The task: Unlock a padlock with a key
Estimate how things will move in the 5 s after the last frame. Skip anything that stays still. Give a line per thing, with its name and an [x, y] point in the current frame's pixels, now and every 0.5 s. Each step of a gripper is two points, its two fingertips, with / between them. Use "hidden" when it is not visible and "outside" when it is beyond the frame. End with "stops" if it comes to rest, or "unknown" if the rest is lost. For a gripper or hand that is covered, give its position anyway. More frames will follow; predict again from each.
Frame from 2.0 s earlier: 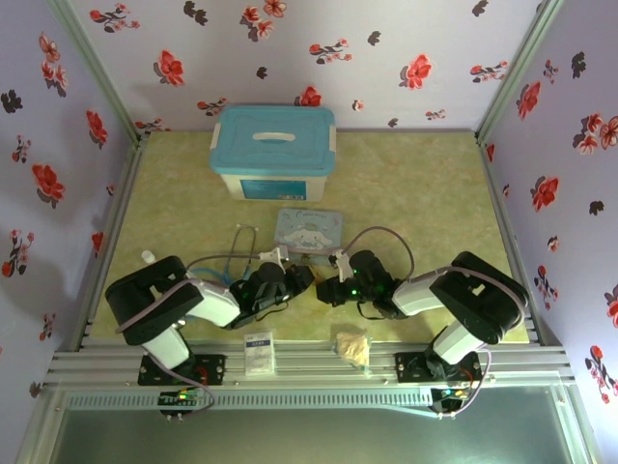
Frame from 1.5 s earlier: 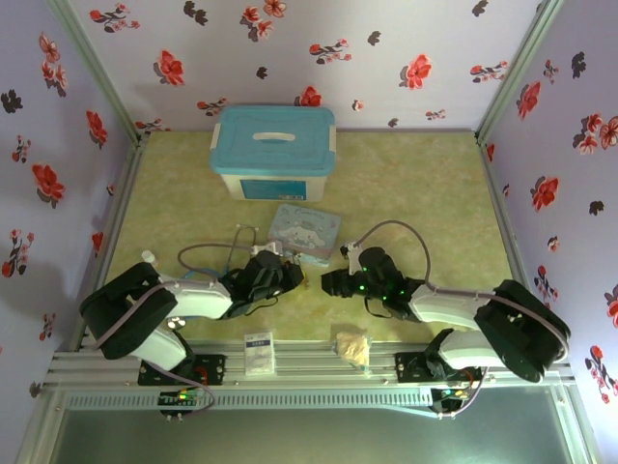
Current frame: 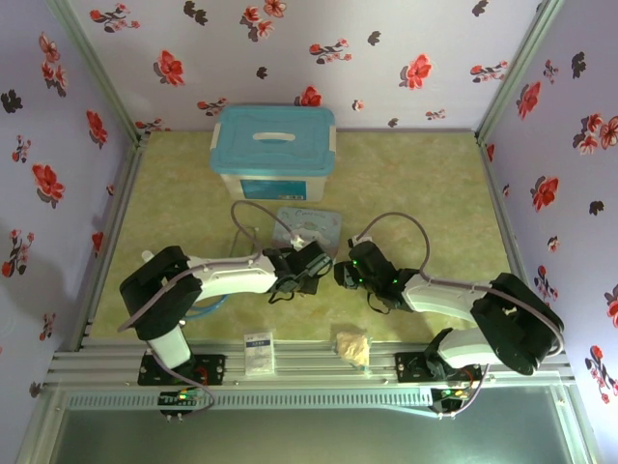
small metal key: [302, 295] hidden hidden hidden hidden hidden [310, 298] [310, 298] [310, 298] [311, 298] [314, 301]
robot's left gripper: [301, 275]/[309, 276] [301, 279]/[307, 280] [297, 282]/[303, 283] [301, 286]/[311, 289] [303, 288]/[315, 291] [304, 287]/[318, 292] [276, 257]/[310, 259] [270, 268]/[300, 263] [269, 271]/[297, 265] [266, 269]/[294, 262] [260, 236]/[289, 230]
robot's right gripper: [338, 267]/[351, 266] [341, 270]/[354, 268] [342, 271]/[355, 270] [343, 273]/[356, 272] [343, 273]/[356, 272] [343, 273]/[356, 271] [336, 270]/[364, 267] [316, 286]/[332, 281] [307, 286]/[320, 282] [310, 287]/[316, 286] [313, 288]/[316, 288]

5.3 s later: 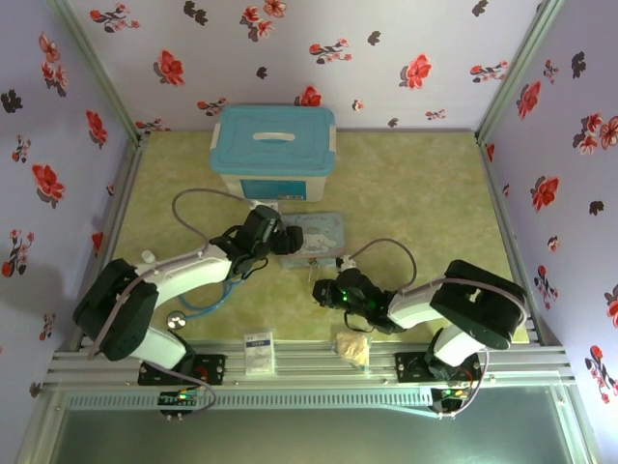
light blue cartoon tin box: [312, 240] [314, 236] [315, 232] [316, 231] [317, 230] [319, 228] stops
brass padlock: [315, 279] [314, 272] [313, 267] [314, 264] [315, 262] [319, 258] [324, 253] [329, 250] [330, 247] [333, 246] [345, 256]
small metal key: [316, 303] hidden hidden hidden [304, 273] [309, 270] hidden hidden hidden hidden [339, 270]
robot's left gripper: [273, 232]/[296, 230] [277, 235]/[296, 235] [278, 234]/[295, 234] [281, 232]/[297, 232] stops
robot's right gripper: [313, 287]/[316, 287] [305, 279]/[307, 280] [307, 273]/[309, 274] [307, 267]/[308, 269] [308, 265]/[309, 267] [317, 259]/[318, 261] [321, 256]/[323, 258] [325, 255]/[326, 257] [327, 253]/[328, 255] [333, 243]/[334, 245] [340, 263]/[341, 265]

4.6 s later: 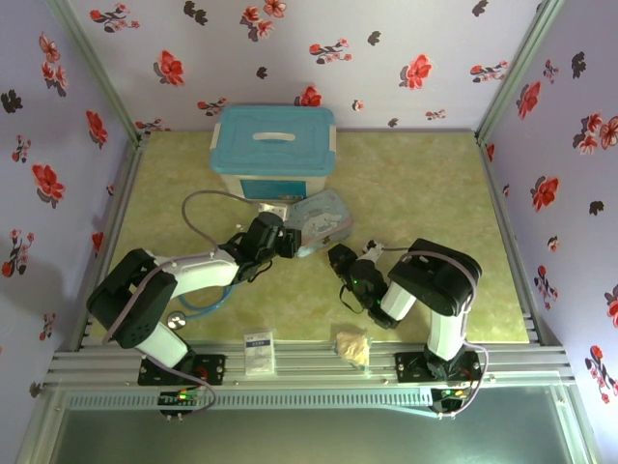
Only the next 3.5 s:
light blue cartoon tin box: [319, 223] [320, 223] [320, 223] [318, 221] [309, 218] stops
brass padlock: [334, 246] [348, 259] [345, 263] [372, 271] stops
small metal key: hidden [339, 270] [340, 276] [369, 283] stops
robot's left gripper: [286, 232]/[297, 233] [283, 231]/[298, 232] [273, 230]/[305, 233] [283, 247]/[315, 254] [261, 246]/[292, 246] [258, 235]/[290, 234] [162, 223]/[200, 213] [151, 228]/[185, 218]
robot's right gripper: [332, 246]/[333, 248] [342, 265]/[343, 267] [343, 268]/[344, 270] [369, 277]/[373, 280] [384, 282]/[395, 287] [392, 255]/[423, 266] [420, 227]/[455, 236] [426, 218]/[458, 228]

